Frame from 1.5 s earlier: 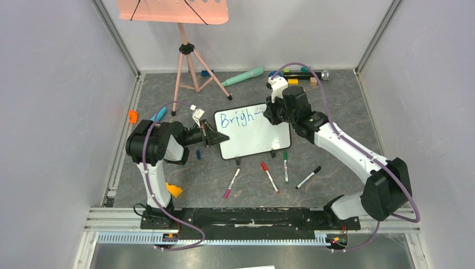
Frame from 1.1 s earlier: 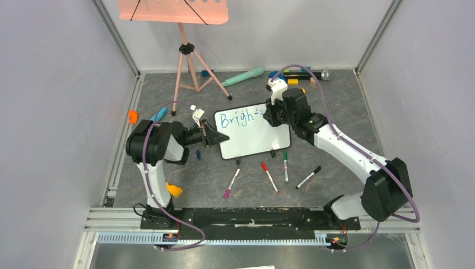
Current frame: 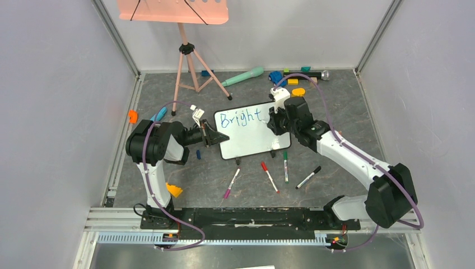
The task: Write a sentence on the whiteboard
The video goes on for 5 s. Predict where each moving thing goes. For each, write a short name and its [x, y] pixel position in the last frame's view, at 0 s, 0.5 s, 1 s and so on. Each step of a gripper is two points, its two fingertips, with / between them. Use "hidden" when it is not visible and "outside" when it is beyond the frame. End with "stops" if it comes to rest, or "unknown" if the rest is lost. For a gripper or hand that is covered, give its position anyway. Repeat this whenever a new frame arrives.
blue whiteboard marker: [271, 123] [272, 121] [274, 120] [277, 121] [279, 121] [281, 122] [279, 124] [276, 127] [273, 129] [270, 130] [254, 135]
robot's right gripper: [270, 124]/[270, 123] [270, 117]/[270, 116] [272, 118]/[273, 118] [277, 122]/[278, 121] [280, 122]/[281, 122] [280, 122]/[281, 122] [273, 129]/[274, 129] [271, 128]/[272, 128] [273, 129]/[274, 128] [270, 129]/[271, 128] [252, 136]/[253, 136]

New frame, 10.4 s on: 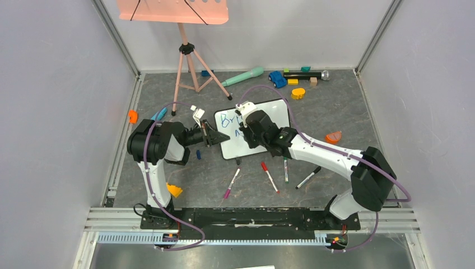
blue whiteboard marker: [246, 135] [246, 132] [249, 134] [251, 134] [252, 132] [252, 129] stops
robot's right gripper: [247, 136]/[247, 136] [247, 133]/[248, 132] [250, 136]/[251, 135] [251, 137]/[252, 136] [252, 134]/[253, 133] [252, 131]/[253, 130] [253, 130]/[254, 130] [251, 133]/[252, 132] [254, 134]/[255, 133] [255, 131]/[256, 131] [252, 130]/[253, 130]

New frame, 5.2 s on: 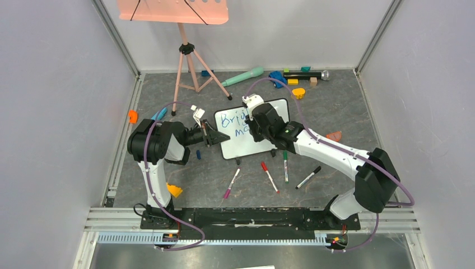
blue whiteboard marker: [252, 127] [256, 126] [258, 127] [256, 128] [257, 131] [258, 129] [259, 129] [260, 129] [262, 127] [264, 128] [265, 130]
robot's right gripper: [252, 130]/[253, 130] [256, 127]/[256, 126] [257, 129]/[258, 128] [257, 130]/[258, 130] [257, 134]/[258, 134] [257, 131]/[258, 131] [259, 132]/[260, 132] [260, 134]/[261, 133] [261, 129]/[262, 129] [264, 132]/[265, 132] [264, 134]/[265, 134]

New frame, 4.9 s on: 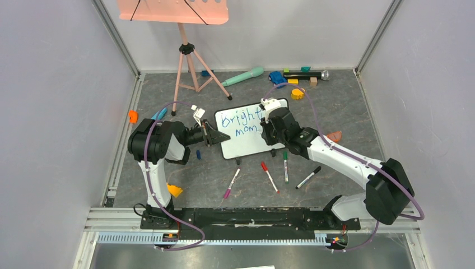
robot's right gripper: [264, 134]/[265, 134] [266, 133]/[267, 132] [266, 129]/[267, 129] [266, 129]/[267, 129] [268, 128]/[269, 128] [267, 126]/[268, 126] [266, 129]/[267, 128] [270, 131]/[271, 130] [270, 126]/[271, 126] [271, 128]/[271, 127] [272, 132]/[273, 132]

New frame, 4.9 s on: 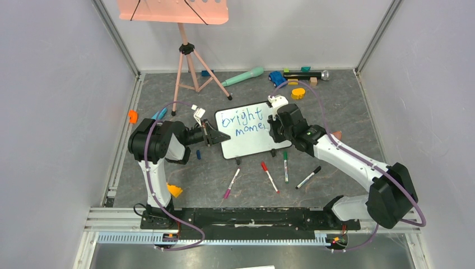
blue whiteboard marker: [272, 128] [271, 124] [273, 123] [275, 126] [276, 123] [276, 123] [276, 122] [277, 122] [278, 121] stops
robot's right gripper: [272, 132]/[273, 132] [270, 127]/[271, 127] [272, 126]/[273, 126] [275, 133]/[276, 132] [275, 126]/[276, 126] [276, 125]/[277, 125] [276, 126]/[277, 125] [277, 125]/[278, 125] [278, 125]/[279, 125] [279, 122]/[280, 122] [278, 121]/[279, 121]

